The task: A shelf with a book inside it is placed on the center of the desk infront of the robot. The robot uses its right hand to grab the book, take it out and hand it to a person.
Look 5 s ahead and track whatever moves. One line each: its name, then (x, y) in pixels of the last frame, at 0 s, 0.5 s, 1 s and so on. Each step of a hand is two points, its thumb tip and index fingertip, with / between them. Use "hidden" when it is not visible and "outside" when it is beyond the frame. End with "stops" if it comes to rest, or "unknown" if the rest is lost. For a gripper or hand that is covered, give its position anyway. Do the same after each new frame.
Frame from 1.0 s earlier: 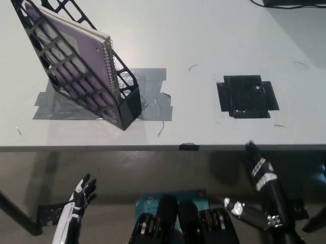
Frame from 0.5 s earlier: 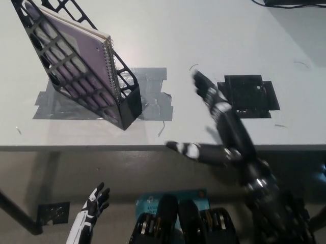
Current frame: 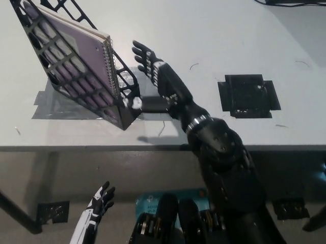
purple spiral notebook: (78, 62) (74, 63) (76, 62) (76, 62) (75, 62) (73, 63) (72, 63) (72, 64) (77, 57) (92, 38) (134, 9)
left robot hand: (108, 182)/(114, 188) (112, 179)/(118, 185) (113, 176)/(118, 182) (113, 174)/(118, 180) (114, 172)/(119, 178) (115, 168)/(121, 174) (116, 168)/(121, 174) (116, 161)/(122, 167) (116, 161)/(122, 168) (116, 162)/(122, 169) (116, 165)/(121, 171)
right robot hand: (114, 102)/(133, 42) (93, 84)/(115, 30) (80, 76)/(102, 19) (74, 72)/(98, 14) (68, 82)/(93, 39) (68, 83)/(89, 43) (65, 80)/(86, 42) (66, 85)/(83, 49) (71, 76)/(93, 43) (95, 42)/(124, 22) (158, 0)/(188, 0)

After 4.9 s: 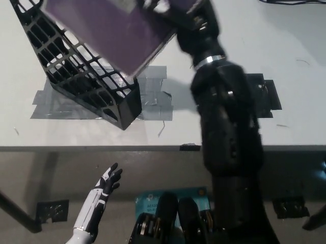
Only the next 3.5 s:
purple spiral notebook: (119, 11) (196, 0) (226, 36) (191, 74) (195, 59) hidden hidden hidden
left robot hand: (117, 164)/(122, 170) (115, 168)/(120, 175) (111, 170)/(116, 177) (107, 169)/(113, 175) (107, 169)/(113, 175) (107, 169)/(112, 176) (105, 169)/(111, 176) (104, 170)/(109, 176)
right robot hand: (138, 0)/(171, 0) (242, 0)/(260, 0) (250, 29)/(255, 28) (213, 74)/(216, 64) (214, 78)/(219, 70) (261, 94)/(268, 64) (278, 156)/(291, 92) (231, 211)/(250, 165)
human hand: outside outside outside (195, 32)/(181, 40) (195, 16)/(183, 24) outside outside outside

